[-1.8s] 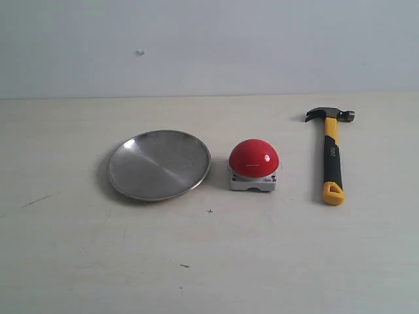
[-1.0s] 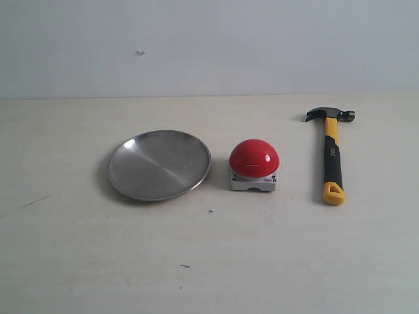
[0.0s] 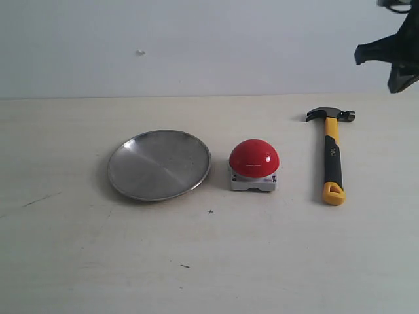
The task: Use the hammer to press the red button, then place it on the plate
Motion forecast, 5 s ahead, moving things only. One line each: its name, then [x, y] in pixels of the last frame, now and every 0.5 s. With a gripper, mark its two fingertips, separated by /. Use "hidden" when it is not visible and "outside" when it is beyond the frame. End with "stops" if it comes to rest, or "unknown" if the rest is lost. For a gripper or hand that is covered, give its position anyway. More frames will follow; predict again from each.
black and yellow claw hammer: [332, 154] [332, 154] [332, 154] [332, 154] [333, 154] [337, 156] [342, 157] stops
robot's right gripper: [389, 90]/[390, 90] [334, 100]/[353, 101] [319, 109]/[341, 111] [319, 116]/[344, 120] [317, 127]/[343, 131] [323, 130]/[338, 132] [321, 132]/[336, 133] [317, 116]/[338, 117] [316, 123]/[336, 124] [315, 126]/[334, 128] [321, 126]/[341, 127]

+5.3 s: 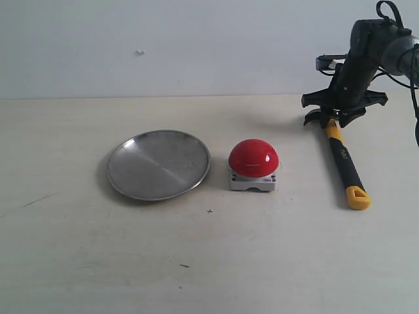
black and yellow claw hammer: [343, 158] [343, 158] [343, 158] [343, 158] [343, 158] [343, 158] [343, 158] [349, 158] [358, 156] [367, 154] [329, 138]
robot's right gripper: [322, 125]/[342, 125] [327, 125]/[347, 125] [327, 118]/[348, 118] [324, 125]/[344, 126] [322, 134]/[344, 134] [322, 135]/[344, 136] [319, 137]/[340, 138] [328, 137]/[342, 137] [330, 135]/[345, 135] [335, 124]/[350, 124] [297, 98]/[313, 101]

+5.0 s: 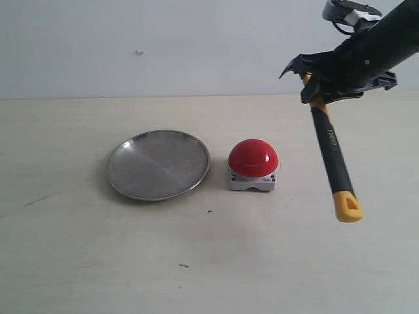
black and yellow claw hammer: [329, 138] [204, 156] [191, 154] [172, 150] [174, 150] [174, 150] [173, 153] [173, 157] stops
robot's left gripper: outside outside outside outside outside [118, 193]/[123, 188] [152, 196]/[158, 192] [160, 195]/[171, 192] [164, 200]/[181, 196] [172, 193]/[190, 186] [183, 200]/[204, 197]
robot's right gripper: [297, 98]/[313, 101] [175, 103]/[193, 106] [177, 101]/[193, 107] [164, 100]/[181, 106] [164, 99]/[181, 105] [164, 100]/[181, 106] [164, 100]/[181, 106] [162, 109]/[179, 114] stops

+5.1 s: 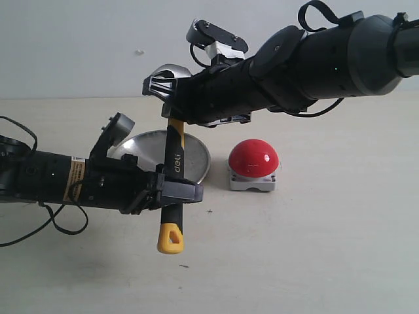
black and yellow claw hammer: [174, 158] [174, 158] [173, 157] [177, 160] [183, 166] [184, 160] [170, 143] [177, 142] [194, 152] [196, 156] [192, 156]
robot's left gripper: [183, 198]/[204, 194] [182, 197]/[203, 191] [187, 193]/[195, 190] [186, 192]/[195, 190] [182, 194]/[191, 192] [181, 193]/[190, 191] [160, 172]/[171, 170] [170, 166]/[183, 167] [184, 183]/[200, 186] [186, 186]/[203, 189] [181, 183]/[198, 186]
robot's right gripper: [162, 108]/[179, 113] [162, 108]/[179, 113] [163, 107]/[180, 113] [163, 107]/[180, 112] [153, 108]/[184, 117] [154, 81]/[184, 88] [268, 20]/[269, 20] outside outside outside outside

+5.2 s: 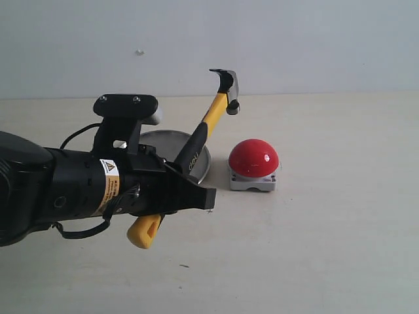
black and yellow claw hammer: [190, 156] [214, 162] [220, 128] [214, 133] [207, 138] [203, 143] [207, 149] [211, 155] [169, 115] [126, 93] [124, 102]
robot's left gripper: [181, 183]/[198, 186] [208, 187]/[225, 191] [207, 156]/[223, 162] [145, 142]/[160, 154] [172, 168]/[188, 176] [193, 164]/[209, 171] [197, 120]/[215, 127] [196, 199]/[211, 206] [179, 89]/[197, 91] [119, 120]/[131, 115] [140, 133]/[145, 124]

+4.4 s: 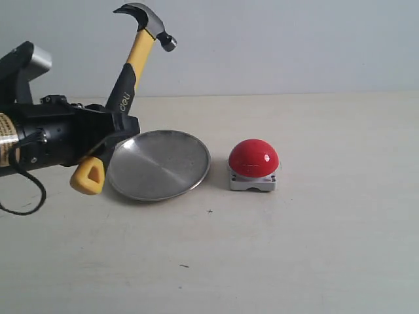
black and yellow claw hammer: [126, 92] [125, 101] [125, 113] [133, 137] [142, 157] [152, 155] [150, 156] [151, 157] [156, 160] [160, 161] [163, 161]
robot's left gripper: [124, 126]/[138, 122] [136, 136]/[143, 128] [136, 143]/[140, 132] [149, 156]/[153, 146] [151, 177]/[156, 167] [163, 179]/[169, 169] [160, 180]/[168, 171] [159, 181]/[167, 173] [157, 180]/[171, 167] [160, 181]/[174, 169] [133, 161]/[141, 154]

